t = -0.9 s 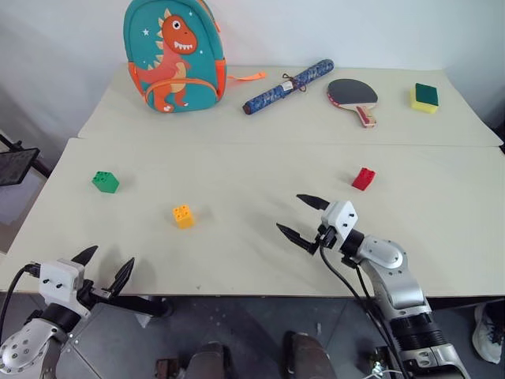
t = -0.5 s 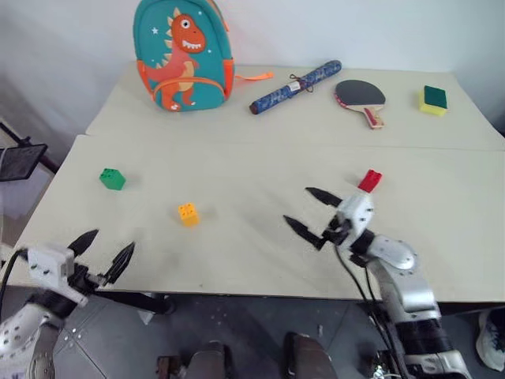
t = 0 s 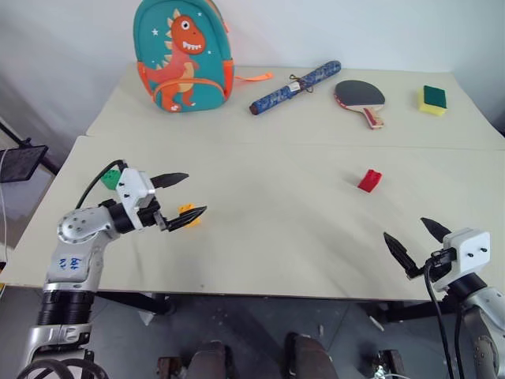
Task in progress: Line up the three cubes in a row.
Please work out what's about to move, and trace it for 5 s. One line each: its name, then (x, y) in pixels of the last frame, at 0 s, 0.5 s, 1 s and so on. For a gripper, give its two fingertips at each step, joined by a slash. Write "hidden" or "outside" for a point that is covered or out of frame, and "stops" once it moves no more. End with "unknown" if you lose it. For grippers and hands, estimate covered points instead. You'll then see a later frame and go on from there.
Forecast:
red toy block: (370, 181) (367, 180) (365, 178) (302, 228) (292, 227) (294, 227) (294, 227) (290, 227) (291, 228) (293, 228) (297, 228)
green toy block: (112, 179) (109, 180) (106, 182) (103, 183) (106, 182) (110, 180) (110, 180) (103, 183) (119, 176) (227, 211) (259, 227)
left gripper: (189, 175)/(207, 207) (212, 177)/(228, 208) (209, 176)/(227, 207) (197, 182)/(216, 211) (191, 187)/(211, 217) (56, 236)/(95, 239) (50, 202)/(90, 199) (83, 180)/(122, 177) (110, 168)/(130, 170) (229, 200)/(235, 215) (264, 217)/(265, 233)
right gripper: (421, 218)/(383, 232) (388, 164)/(359, 165) (376, 171)/(358, 174) (292, 219)/(292, 235) (281, 216)/(283, 236) (291, 203)/(291, 238) (296, 195)/(293, 239) (289, 190)/(282, 235) (291, 188)/(282, 232) (328, 194)/(317, 234) (348, 210)/(336, 249)

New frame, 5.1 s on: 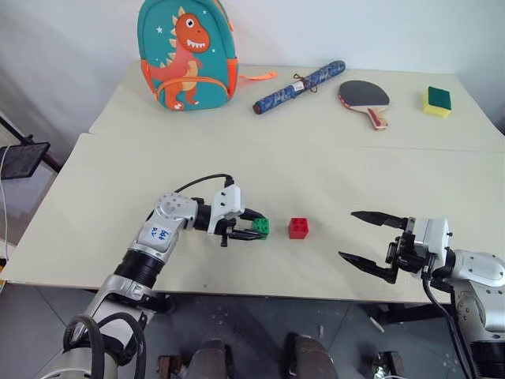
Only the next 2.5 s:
yellow toy block: hidden (185, 216) (189, 215) (184, 216) (191, 219) (224, 226)
left gripper: (266, 219)/(267, 235) (208, 163)/(219, 201) (126, 203)/(151, 224) (174, 207)/(189, 231) (189, 209)/(199, 223) (226, 216)/(229, 234)
right gripper: (350, 213)/(339, 252) (323, 205)/(315, 247) (308, 205)/(303, 249) (321, 215)/(317, 257) (325, 219)/(319, 261) (328, 222)/(322, 264)

